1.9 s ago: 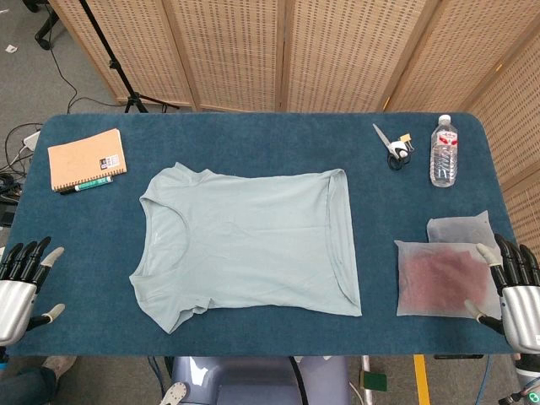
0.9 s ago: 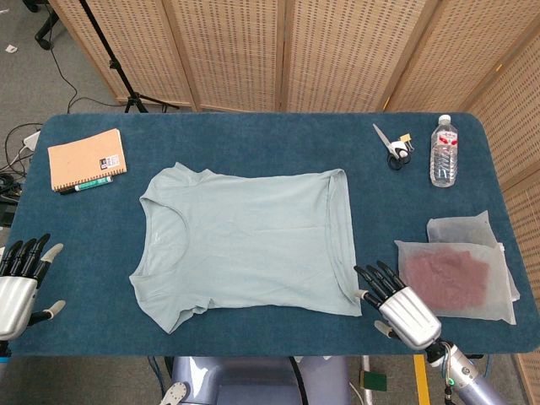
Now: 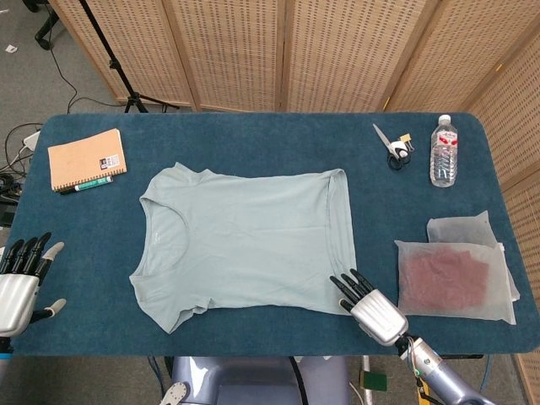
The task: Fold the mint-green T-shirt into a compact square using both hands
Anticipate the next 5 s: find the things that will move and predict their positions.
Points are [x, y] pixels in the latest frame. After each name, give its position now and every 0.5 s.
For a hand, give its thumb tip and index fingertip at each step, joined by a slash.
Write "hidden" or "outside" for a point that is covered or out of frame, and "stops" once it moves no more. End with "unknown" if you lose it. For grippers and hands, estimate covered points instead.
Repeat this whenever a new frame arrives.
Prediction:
left robot hand: [65, 300]/[62, 244] [64, 300]/[62, 243] [64, 300]/[62, 243] [65, 299]/[63, 243] [81, 305]/[90, 261] [106, 311]/[119, 281] [133, 313]/[143, 295] [146, 312]/[154, 300] [148, 311]/[155, 305] [149, 310]/[152, 306] [147, 311]/[150, 307]
right robot hand: [355, 316]/[342, 304] [353, 311]/[342, 300] [350, 310]/[343, 303] stops

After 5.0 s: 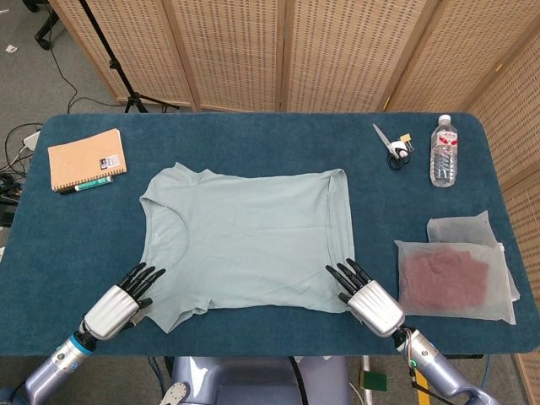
mint-green T-shirt: [245, 243] [241, 247] [238, 261] [237, 282] [236, 293] [238, 284] [238, 268] [239, 259] [239, 255] stops
left robot hand: [147, 311]/[150, 307] [140, 320]/[144, 316] [133, 337]/[137, 334] [124, 358]/[127, 354] [121, 365]/[125, 360] [132, 330]/[135, 324] [135, 281]/[138, 274] [145, 243]/[148, 237] [153, 226]/[155, 221] [155, 221]/[156, 216] [153, 219]/[154, 214]
right robot hand: [348, 308]/[344, 303] [346, 321]/[341, 316] [346, 343]/[341, 338] [347, 372]/[340, 368] [347, 380]/[341, 376] [352, 337]/[346, 330] [356, 288]/[352, 280] [353, 250]/[349, 243] [353, 232]/[350, 226] [354, 236]/[345, 198] [373, 245]/[366, 191]

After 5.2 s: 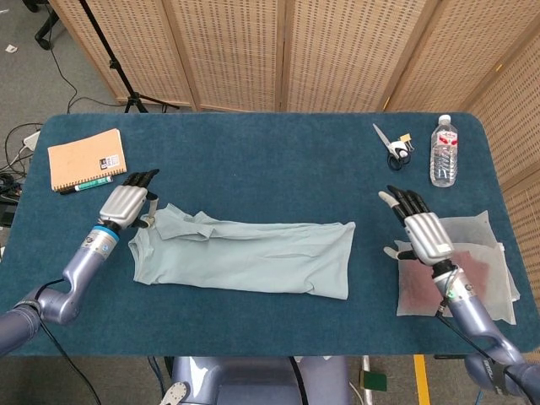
left robot hand: [152, 219]/[153, 213] [148, 220]/[149, 215] [146, 223]/[148, 181] [144, 224]/[148, 173] [141, 228]/[149, 177] [138, 236]/[152, 185] [119, 252]/[138, 213] [124, 255]/[138, 229] [128, 254]/[138, 234] [132, 250]/[143, 234] [136, 246]/[143, 236]
right robot hand: [385, 249]/[380, 193] [406, 263]/[403, 205] [408, 267]/[405, 209] stops

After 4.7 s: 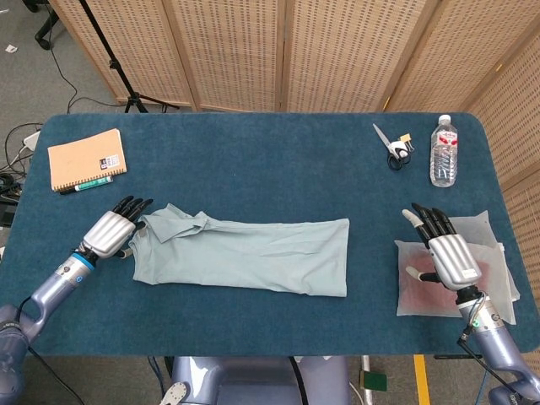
mint-green T-shirt: [239, 252] [240, 252] [238, 252] [222, 251] [172, 247] [143, 244] [149, 244] [166, 246] [181, 248] [187, 248] [188, 248]
left robot hand: [134, 249]/[144, 235] [137, 244]/[142, 237] [132, 242]/[138, 236] [110, 238]/[115, 231] [55, 232]/[59, 224] [23, 224]/[23, 216] [55, 217]/[57, 209] [120, 225]/[127, 218] [175, 241]/[183, 235] [204, 248]/[211, 242] [221, 249]/[228, 243]

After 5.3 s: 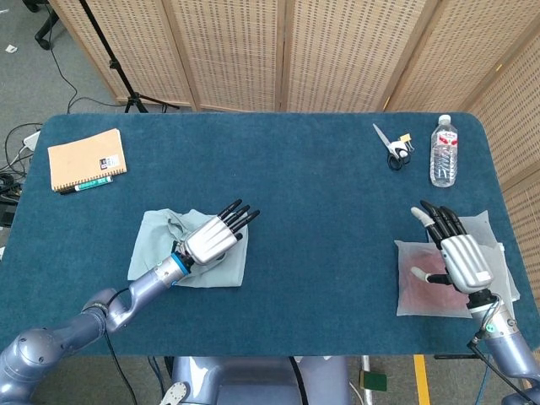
left robot hand: [227, 251]/[234, 245] [233, 248]/[247, 229] [225, 249]/[253, 213] [201, 251]/[234, 211] [173, 253]/[204, 213] [181, 261]/[210, 222] [193, 252]/[220, 214] [203, 242]/[231, 206] [215, 227]/[245, 197] [221, 223]/[253, 194] [220, 230]/[252, 200]

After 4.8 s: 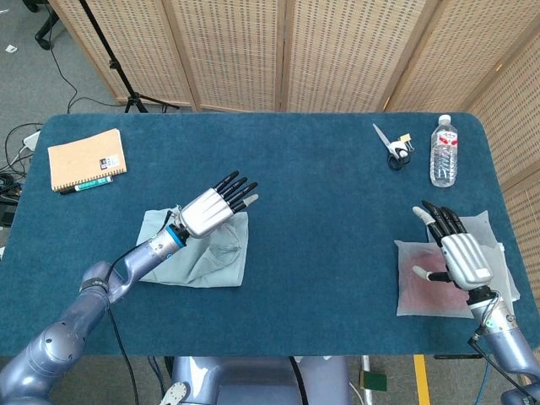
left robot hand: [224, 226]/[257, 197] [213, 236]/[243, 204] [208, 247]/[240, 216] [211, 260]/[248, 231] [217, 273]/[257, 247] [226, 277]/[265, 254] [222, 275]/[261, 249] [218, 272]/[255, 243] [211, 266]/[247, 236] [185, 253]/[212, 217] [137, 245]/[148, 196]

